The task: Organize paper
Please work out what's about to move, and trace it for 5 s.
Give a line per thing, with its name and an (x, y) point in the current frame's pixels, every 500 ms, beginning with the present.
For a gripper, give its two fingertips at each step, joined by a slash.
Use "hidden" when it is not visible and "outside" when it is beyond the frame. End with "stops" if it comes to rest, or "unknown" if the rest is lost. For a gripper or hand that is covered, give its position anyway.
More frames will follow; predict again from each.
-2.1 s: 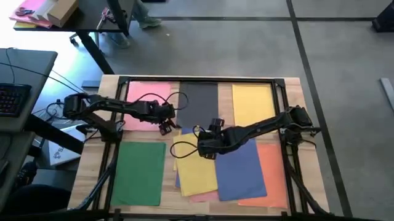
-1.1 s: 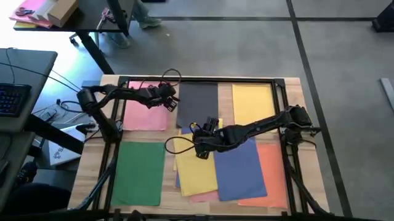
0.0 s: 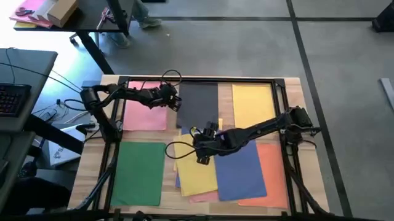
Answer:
left gripper: (178, 100)/(175, 104) (174, 98)/(169, 102) (172, 97)/(168, 101) (174, 98)/(172, 102) (174, 100)/(172, 103) (175, 101)/(172, 104) (174, 104)/(172, 107) (174, 107)/(172, 109) (175, 108)/(173, 111) (175, 109)/(173, 111) (176, 137)/(174, 140)
right gripper: (195, 146)/(197, 138) (195, 146)/(197, 138) (195, 146)/(197, 138) (195, 146)/(197, 138) (196, 147)/(198, 139) (196, 148)/(198, 140) (196, 149)/(198, 141) (197, 151)/(199, 142) (199, 153)/(200, 144) (199, 153)/(201, 144) (196, 168)/(200, 159)

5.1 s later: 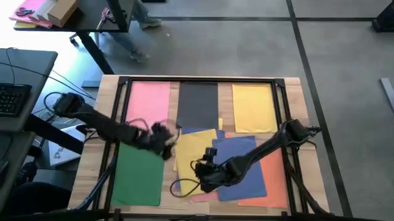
yellow paper sheet: (196, 162) (196, 162) (196, 162) (196, 162) (196, 162) (196, 161) (193, 153) (193, 152) (186, 148) (188, 142) (219, 117)
left gripper: (176, 144)/(174, 147) (174, 163)/(173, 171) (173, 179)/(172, 190) (177, 181)/(174, 191) (181, 184)/(177, 191) (181, 187)/(180, 188) (180, 168)/(180, 169) (181, 165)/(180, 167) (175, 163)/(175, 165) (172, 164)/(172, 171) (155, 169)/(157, 176)
right gripper: (196, 172)/(199, 163) (192, 168)/(196, 160) (189, 166)/(192, 156) (188, 165)/(191, 156) (187, 165)/(190, 155) (187, 165)/(190, 155) (191, 176)/(198, 170) (188, 168)/(194, 161) (185, 163)/(187, 161) (188, 160)/(190, 158) (210, 136)/(212, 135)

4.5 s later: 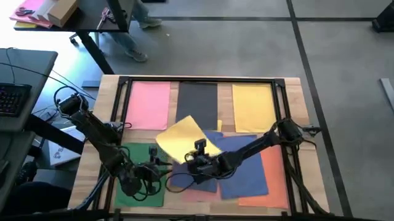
yellow paper sheet: (188, 142) (219, 117) (240, 111) (250, 112) (253, 109) stops
left gripper: (172, 164)/(172, 171) (155, 169)/(157, 176) (150, 170)/(152, 177) stops
right gripper: (188, 160)/(190, 158) (210, 136)/(212, 135) (227, 134)/(228, 132) (235, 131)/(236, 129) (237, 121)/(239, 119) (237, 120)/(239, 118) (237, 119)/(239, 116) (235, 119)/(238, 115) (233, 119)/(238, 114) (232, 120)/(238, 114) (234, 123)/(240, 117)

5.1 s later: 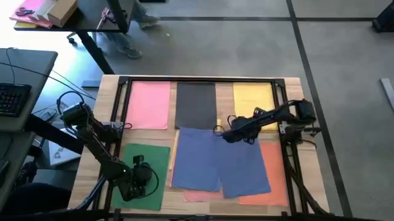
blue paper sheet: (241, 165) (241, 165) (241, 165) (240, 166) (240, 166) (240, 163) (241, 163) (241, 166) (242, 168) (234, 158) (211, 155)
blue paper sheet: (198, 159) (198, 159) (198, 159) (198, 159) (198, 160) (198, 160) (197, 160) (197, 161) (196, 162) (194, 166) (193, 166)
left gripper: (149, 171)/(151, 177) (155, 176)/(156, 183) (167, 173)/(167, 180) (180, 167)/(180, 175) (190, 163)/(190, 171) (190, 163)/(190, 171) (190, 164)/(190, 172) (190, 166)/(190, 174) (190, 168)/(190, 175) (187, 172)/(186, 179) (181, 173)/(179, 181)
right gripper: (234, 123)/(241, 117) (221, 153)/(227, 146) (217, 163)/(224, 157) (215, 168)/(223, 163) (215, 175)/(224, 170) (224, 189)/(233, 184) (226, 191)/(234, 187) (224, 186)/(229, 183) (221, 181)/(224, 179) (210, 170)/(213, 168) (195, 174)/(197, 172)

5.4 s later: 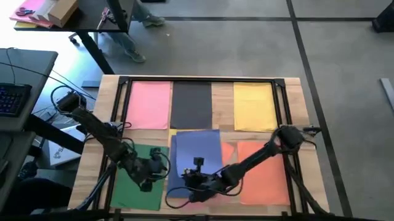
blue paper sheet: (199, 153) (195, 157) (192, 160) (193, 164) (191, 166) (193, 159) (197, 162) (195, 166) (196, 167) (198, 167) (201, 168)
left gripper: (166, 168)/(164, 176) (169, 166)/(166, 181) (173, 166)/(169, 184) (174, 165)/(172, 183) (167, 161)/(171, 182) (168, 162)/(171, 183) (172, 166)/(174, 184) (173, 167)/(173, 183) (170, 170)/(170, 183) (167, 173)/(167, 183) (164, 176)/(163, 183)
right gripper: (184, 176)/(187, 174) (178, 179)/(180, 177) (176, 179)/(179, 176) (182, 184)/(184, 182) (177, 187)/(179, 185) (183, 181)/(186, 179) (186, 191)/(188, 189) (178, 186)/(181, 184) (188, 184)/(191, 182) (202, 185)/(205, 182) (216, 185)/(220, 182)

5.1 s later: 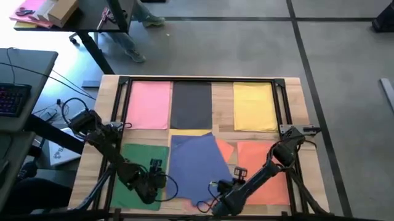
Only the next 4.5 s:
blue paper sheet: (201, 168) (197, 168) stops
left gripper: (164, 177)/(163, 183) (166, 176)/(165, 182) (168, 176)/(166, 182) (171, 175)/(170, 181) stops
right gripper: (219, 185)/(223, 182) (209, 184)/(213, 182) (204, 181)/(207, 179) (206, 185)/(209, 182) (202, 187)/(205, 184) (204, 189)/(207, 187) (210, 191)/(213, 188) (205, 192)/(208, 190) (207, 198)/(210, 195) (204, 198)/(207, 195)

